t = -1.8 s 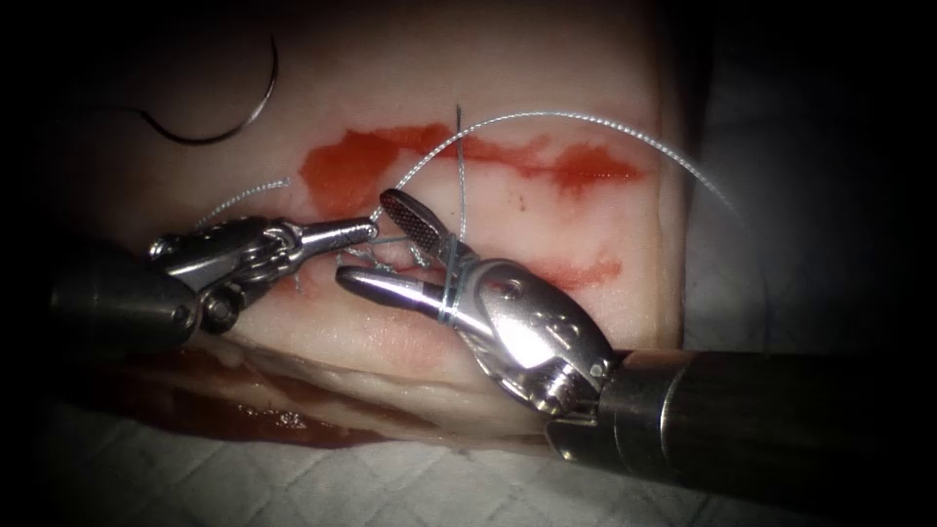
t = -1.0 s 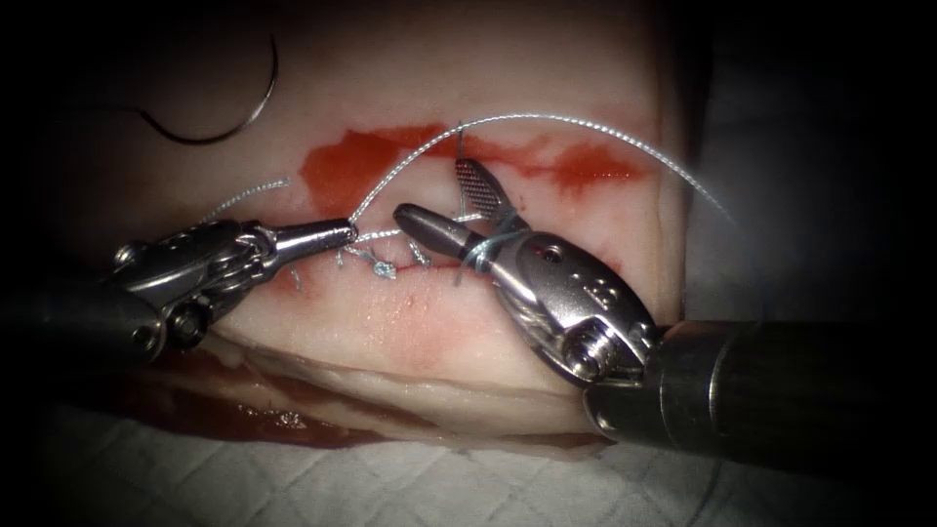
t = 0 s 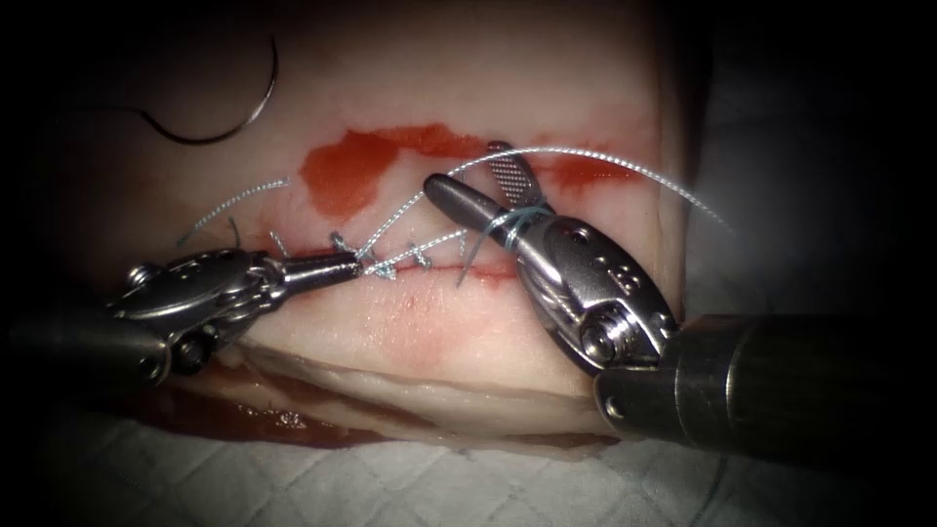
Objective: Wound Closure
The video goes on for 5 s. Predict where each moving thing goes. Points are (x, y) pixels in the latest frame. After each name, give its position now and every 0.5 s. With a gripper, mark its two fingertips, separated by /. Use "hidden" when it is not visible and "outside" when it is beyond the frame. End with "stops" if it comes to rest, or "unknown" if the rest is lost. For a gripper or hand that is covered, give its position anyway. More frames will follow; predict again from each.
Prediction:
braided suture thread: (505, 202) (508, 205) (498, 198) (495, 195) (495, 196) (499, 178) (503, 161) (510, 156) (517, 160) (520, 165) (514, 174)
left gripper: (359, 261)/(360, 272) (360, 263)/(362, 275) (343, 255)/(344, 266) (340, 249)/(341, 261) (341, 249)/(343, 261) (336, 189)/(337, 200) (330, 129)/(332, 139) outside outside outside outside
right gripper: (427, 183)/(493, 143) (441, 192)/(511, 165) (429, 199)/(495, 170) (429, 187)/(493, 167) (436, 192)/(447, 186) (439, 208)/(448, 202) (441, 225)/(449, 218) (449, 241)/(455, 234) (460, 258)/(465, 250) (454, 298)/(458, 289) (434, 357)/(437, 348)

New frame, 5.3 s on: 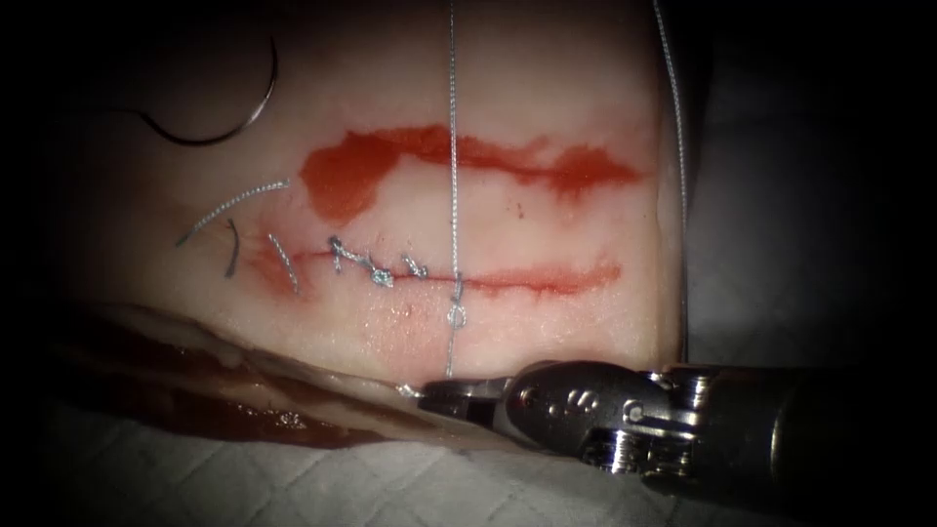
braided suture thread: (505, 183) (483, 212) (476, 220) (472, 221) (473, 233) (468, 253) (479, 236) (490, 220) (446, 203) (442, 193) (432, 212)
right gripper: (419, 397)/(422, 388) (395, 438)/(397, 427) (397, 439)/(398, 429) (400, 434)/(401, 423) (402, 437)/(403, 427) (407, 439)/(411, 422) (424, 395)/(437, 344) (441, 351)/(464, 266) (418, 275)/(448, 211) (438, 246)/(471, 190) (423, 265)/(457, 206)

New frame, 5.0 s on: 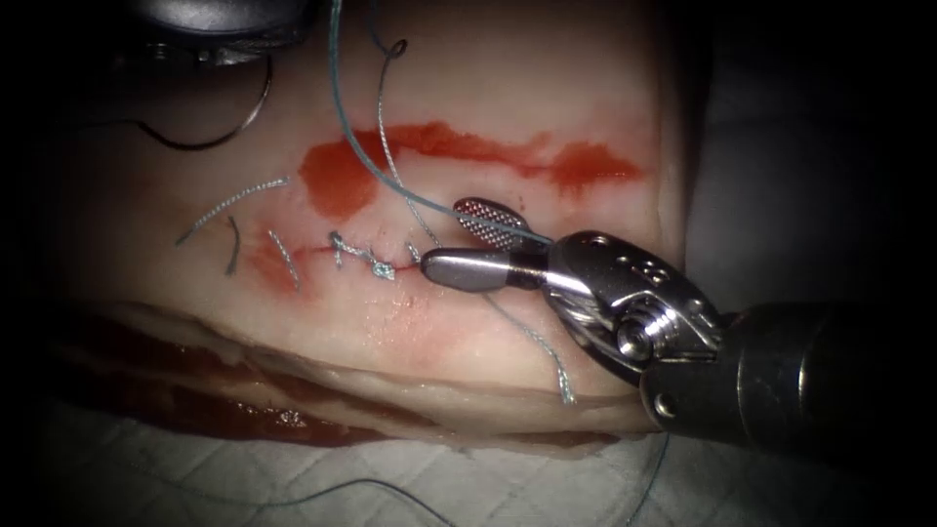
braided suture thread: (432, 212) (417, 208) (395, 198) (403, 158) (405, 193) (407, 227) (410, 221) (447, 187) (468, 164) (486, 212) (502, 227)
left gripper: outside (313, 26)/(318, 35) (340, 4)/(346, 15) outside outside (351, 231)/(351, 242) (317, 225)/(317, 234) (350, 220)/(350, 228) (389, 176)/(389, 186) (430, 183)/(430, 192) (447, 184)/(447, 193)
right gripper: (423, 265)/(457, 206) (420, 271)/(458, 211) (400, 280)/(441, 212) (335, 322)/(370, 255) (339, 239)/(373, 184) (343, 157)/(376, 114) (351, 156)/(374, 117) (332, 186)/(343, 142) (326, 236)/(328, 179) (398, 326)/(392, 236) (474, 359)/(441, 266)

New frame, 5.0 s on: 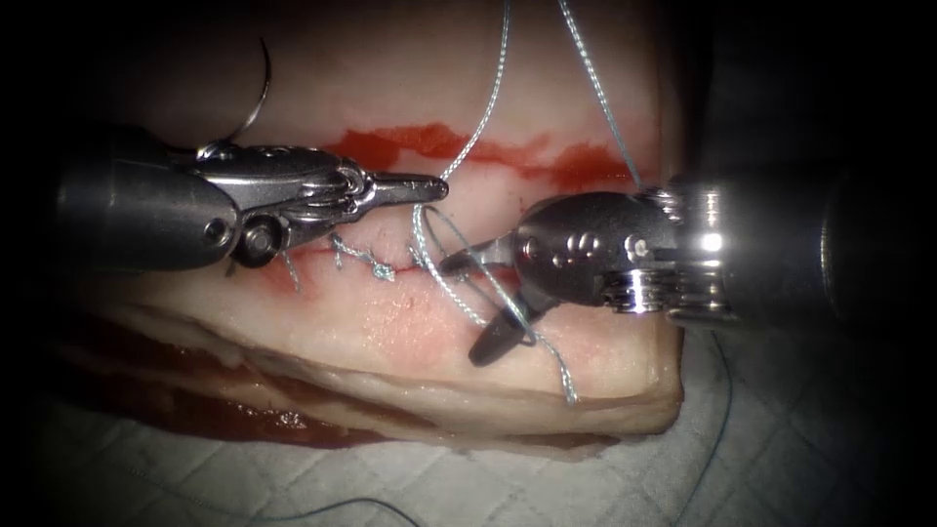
braided suture thread: (502, 227) (499, 229) (491, 230) (485, 221) (481, 206) (477, 190) (480, 176) (513, 187) (514, 184) (519, 188) (526, 177)
left gripper: (447, 184)/(447, 193) (452, 189)/(452, 199) (458, 191)/(458, 201) (446, 182)/(446, 191) (405, 152)/(405, 162) (364, 123)/(364, 133) (383, 156)/(381, 166) (375, 184)/(372, 195) (374, 190)/(372, 200) (409, 222)/(407, 232) (438, 215)/(437, 225)
right gripper: (474, 359)/(441, 266) (461, 346)/(431, 253) (417, 339)/(393, 249) (388, 326)/(369, 254) (415, 300)/(406, 256) (441, 275)/(444, 257) (329, 282)/(363, 216) (354, 210)/(400, 150) (382, 171)/(417, 119) (390, 150)/(414, 101) (372, 158)/(398, 106)

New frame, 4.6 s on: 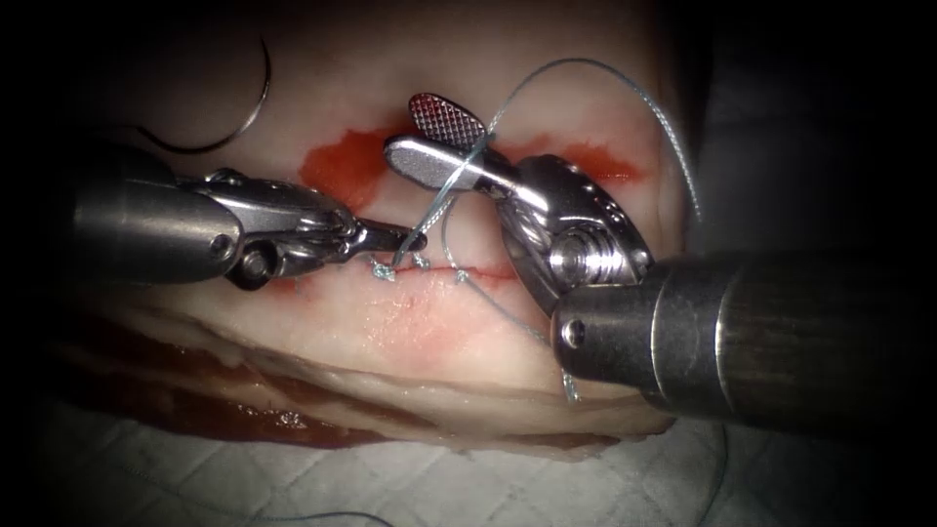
braided suture thread: (524, 193) (527, 172) (521, 168) (514, 186) (510, 202) (521, 226) (526, 233) (526, 234) (521, 234) (513, 239) (504, 235)
left gripper: (426, 237)/(423, 247) (441, 209)/(440, 219) (465, 151)/(466, 162) (466, 140)/(468, 152) (478, 138)/(480, 151) (489, 152)/(490, 165) (490, 152)/(491, 165) (489, 147)/(490, 162) (487, 144)/(488, 159) (485, 144)/(487, 158) (472, 149)/(474, 162)
right gripper: (388, 149)/(411, 100) (368, 160)/(394, 108) (336, 244)/(350, 188) (334, 334)/(349, 269) (415, 386)/(396, 303) (498, 336)/(478, 271) (533, 321)/(515, 286) (553, 320)/(527, 309) (561, 318)/(489, 303) (536, 332)/(503, 323) (524, 325)/(516, 318)

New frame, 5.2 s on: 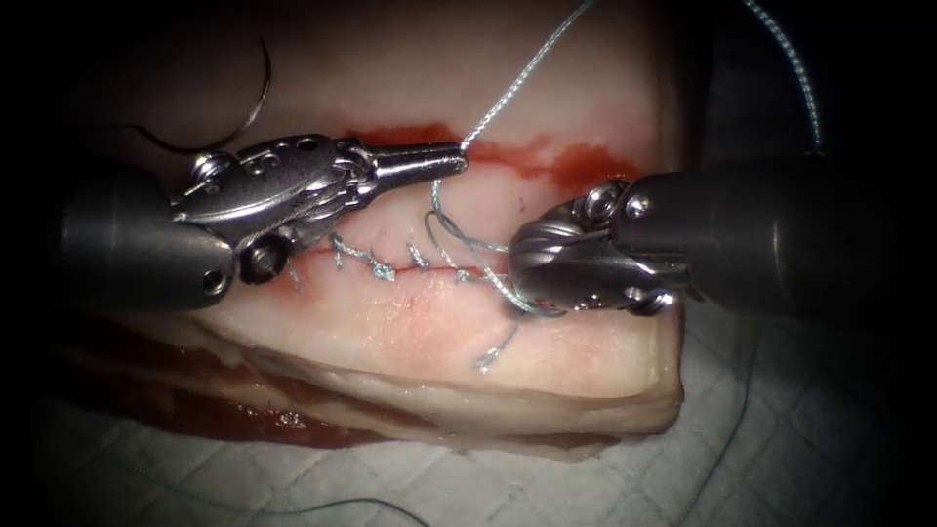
braided suture thread: (501, 231) (471, 242) (451, 327) (447, 354) (436, 353) (417, 344) (417, 337) (410, 337) (410, 334) (410, 340) (403, 307)
left gripper: (464, 152)/(466, 165) (369, 315)/(372, 328) outside outside outside outside outside outside outside outside (236, 343)/(231, 356)
right gripper: (524, 315)/(517, 307) (439, 272)/(436, 265) (434, 209)/(435, 198) (434, 187)/(437, 177) (436, 179)/(439, 169) (438, 173)/(442, 162) (454, 165)/(458, 157) (452, 167)/(457, 157) (458, 161)/(464, 151) (454, 183)/(490, 116) (457, 221)/(498, 143)

